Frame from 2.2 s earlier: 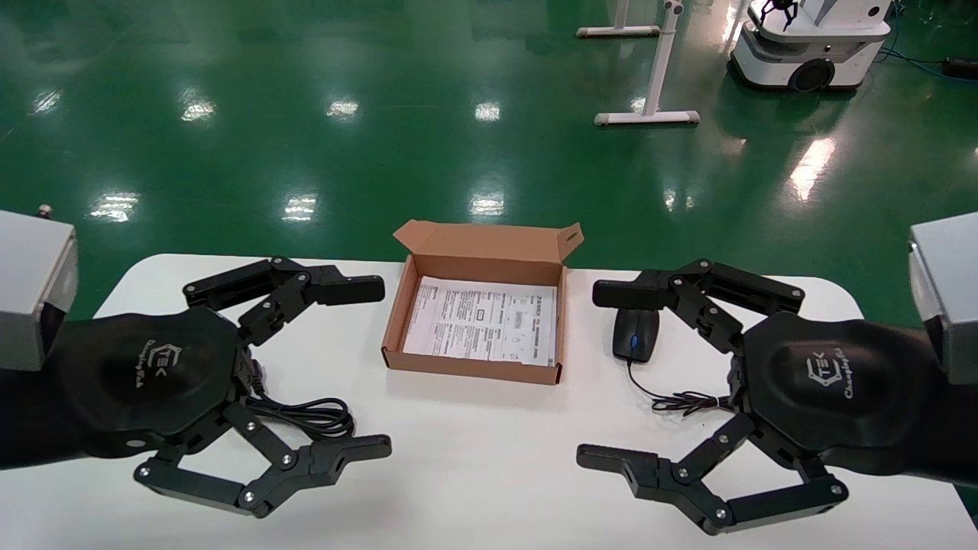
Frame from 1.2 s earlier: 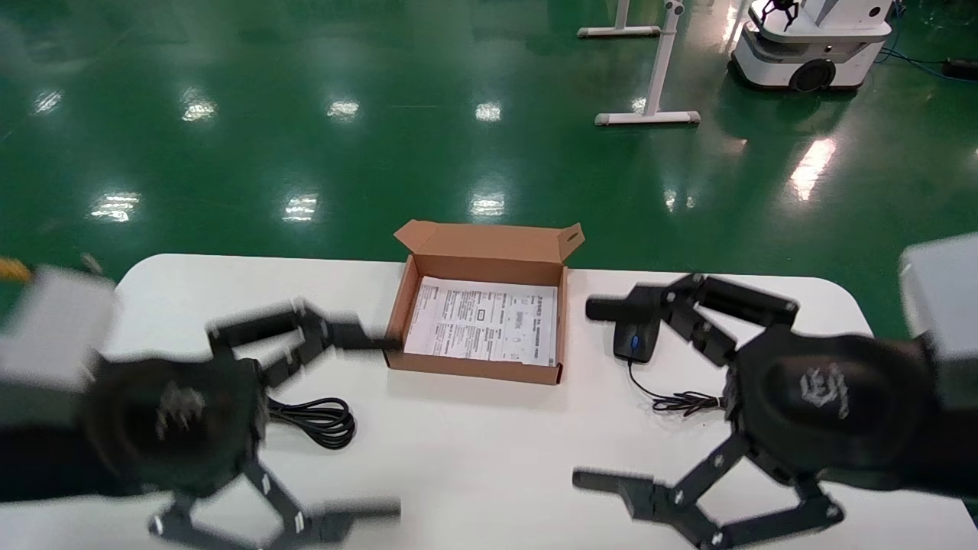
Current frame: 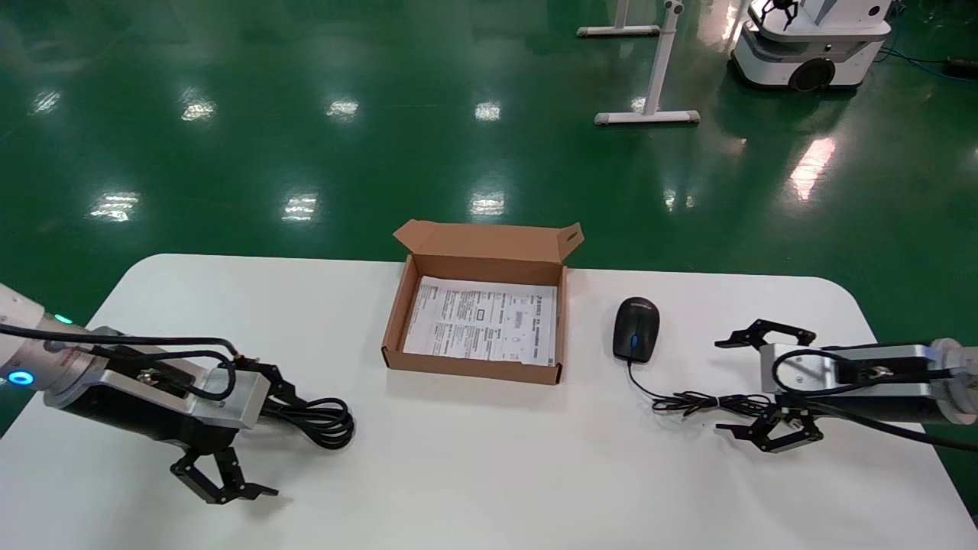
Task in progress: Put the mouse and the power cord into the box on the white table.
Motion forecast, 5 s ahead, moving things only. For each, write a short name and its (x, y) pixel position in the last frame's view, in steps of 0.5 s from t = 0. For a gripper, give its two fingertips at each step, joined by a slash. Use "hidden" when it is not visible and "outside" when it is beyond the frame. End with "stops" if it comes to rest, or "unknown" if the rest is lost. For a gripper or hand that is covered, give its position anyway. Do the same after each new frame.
black wired mouse: (637, 333) (637, 333) (637, 333) (637, 333) (636, 333) (636, 333) (636, 322) (612, 287) (554, 224) (499, 229) (464, 293)
black coiled power cord: (296, 414) (296, 414) (296, 414) (296, 416) (296, 419) (296, 423) (294, 419) (299, 331) (319, 128) (361, 5) (403, 19)
robot's left gripper: (293, 460)/(315, 392) (285, 452)/(303, 386) (274, 441)/(287, 378) (273, 441)/(285, 380) (278, 436)/(288, 385) (285, 424)/(290, 399) (291, 412)/(293, 404) (279, 317)/(279, 311) (301, 79)/(299, 72) outside (398, 1)/outside
robot's right gripper: (724, 405)/(727, 343) (726, 401)/(730, 342) (721, 403)/(727, 345) (721, 408)/(728, 351) (719, 403)/(724, 357) (716, 392)/(719, 368) (716, 375)/(717, 368) (714, 272)/(715, 267) (652, 141)/(653, 136) (553, 191)/(554, 186) (507, 253)/(507, 249)

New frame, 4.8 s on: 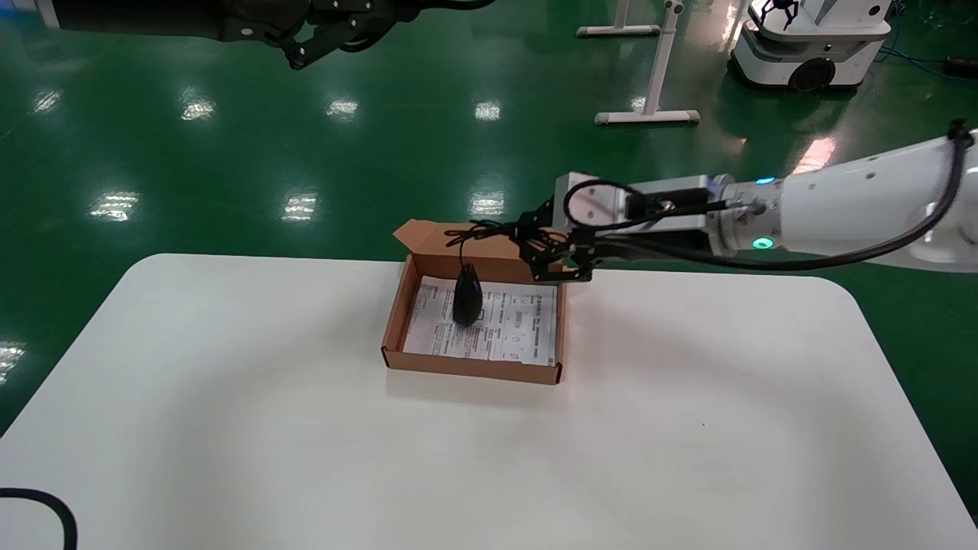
black wired mouse: (469, 292) (456, 295) (448, 299) (454, 306) stops
black coiled power cord: (406, 5) (398, 41) (396, 85) (429, 161) (503, 249) (475, 255) (495, 266) (490, 312) (489, 321) stops
robot's left gripper: outside (385, 29)/(383, 20) (380, 81)/(378, 73) (440, 162)/(439, 155) (479, 234)/(478, 229) (464, 245)/(463, 240) (478, 256)/(477, 251) (482, 263)/(480, 253) (488, 260)/(477, 230) (468, 260)/(443, 206) (426, 283)/(399, 207)
robot's right gripper: (523, 231)/(523, 226) (488, 281)/(488, 277) (480, 294)/(480, 287) (561, 237)/(565, 216) (678, 216)/(694, 168) (683, 223)/(704, 161) (677, 229)/(698, 165) (675, 220)/(701, 158) (654, 217)/(686, 154) (638, 231)/(672, 163) (626, 280)/(655, 199)

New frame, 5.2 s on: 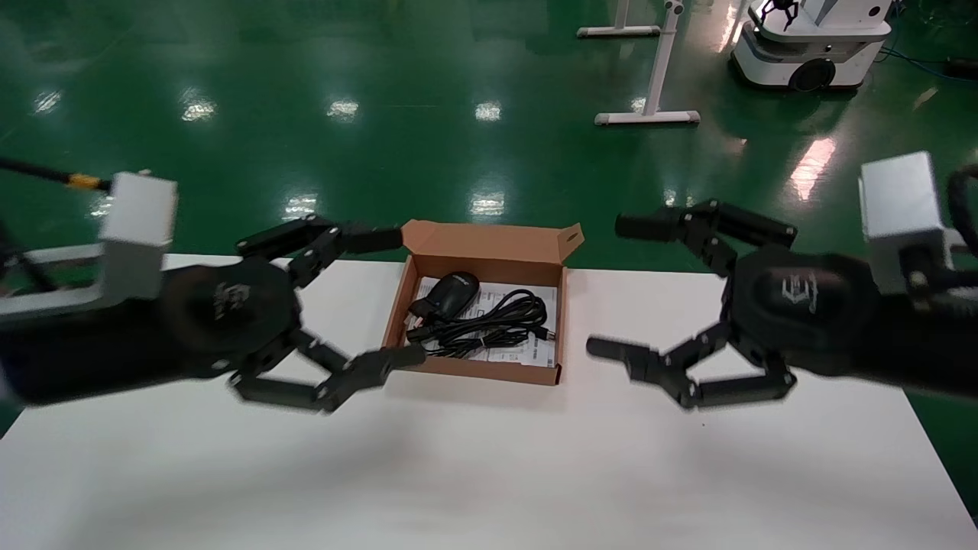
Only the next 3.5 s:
robot's left gripper: (406, 310)/(383, 222) (369, 403)/(361, 281) (370, 397)/(361, 277) (372, 390)/(362, 273) stops
robot's right gripper: (621, 318)/(646, 227) (618, 430)/(628, 305) (618, 423)/(629, 301) (618, 416)/(630, 296) stops

